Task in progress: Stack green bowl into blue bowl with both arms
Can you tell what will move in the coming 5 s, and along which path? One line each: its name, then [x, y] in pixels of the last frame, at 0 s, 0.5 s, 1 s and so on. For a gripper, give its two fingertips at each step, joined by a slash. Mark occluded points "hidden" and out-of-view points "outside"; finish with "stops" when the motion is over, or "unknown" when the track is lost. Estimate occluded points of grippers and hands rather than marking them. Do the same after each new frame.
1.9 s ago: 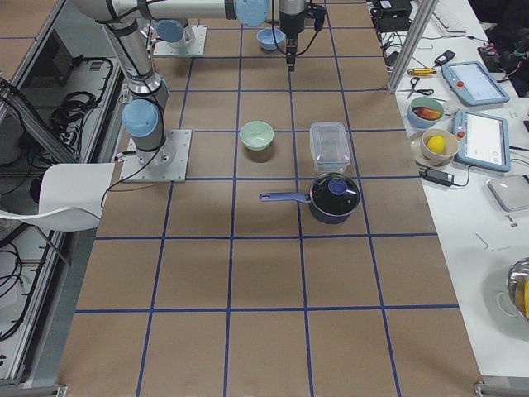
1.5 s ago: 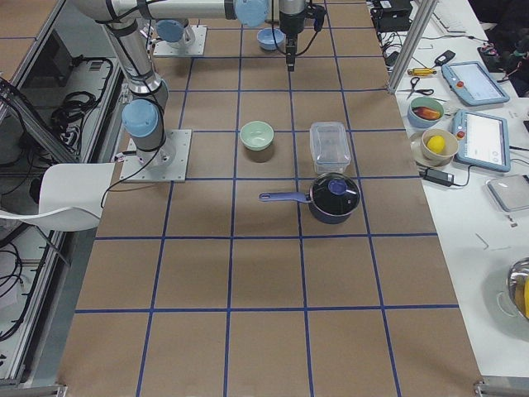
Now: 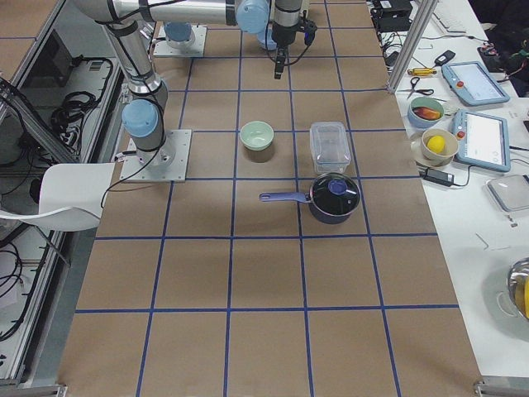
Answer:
blue bowl: [270, 39] [270, 39] [270, 39] [273, 40] [277, 44] [284, 58] [290, 73] [295, 83] stops
robot's left gripper: outside [275, 12]/[276, 21] [271, 25]/[272, 33] [269, 34]/[270, 36] [276, 37]/[276, 37] [290, 53]/[291, 54] [290, 71]/[291, 72] [289, 68]/[292, 73] [294, 30]/[298, 38] outside outside
robot's right gripper: [279, 62]/[278, 78] [283, 59]/[285, 75] [283, 59]/[285, 75] [283, 59]/[285, 75] [283, 59]/[285, 75] [283, 60]/[285, 75] [282, 60]/[285, 76] [280, 63]/[282, 79] [263, 92]/[264, 108] [253, 113]/[254, 128] [253, 121]/[254, 130]

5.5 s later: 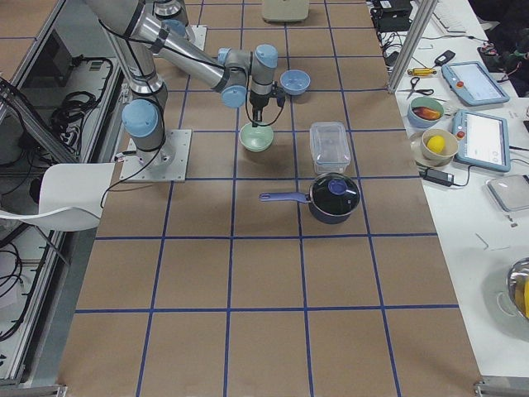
green bowl: [256, 137] [271, 111] [285, 85] [294, 70] [294, 75] [295, 78] stops
robot's right gripper: [255, 126]/[255, 126] [277, 98]/[278, 99] [292, 65]/[292, 66] [292, 61]/[292, 61] [291, 66]/[291, 67] [291, 67]/[292, 71] [291, 53]/[294, 64] [284, 46]/[287, 60] [270, 60]/[272, 77] [276, 59]/[277, 75] [277, 58]/[277, 74]

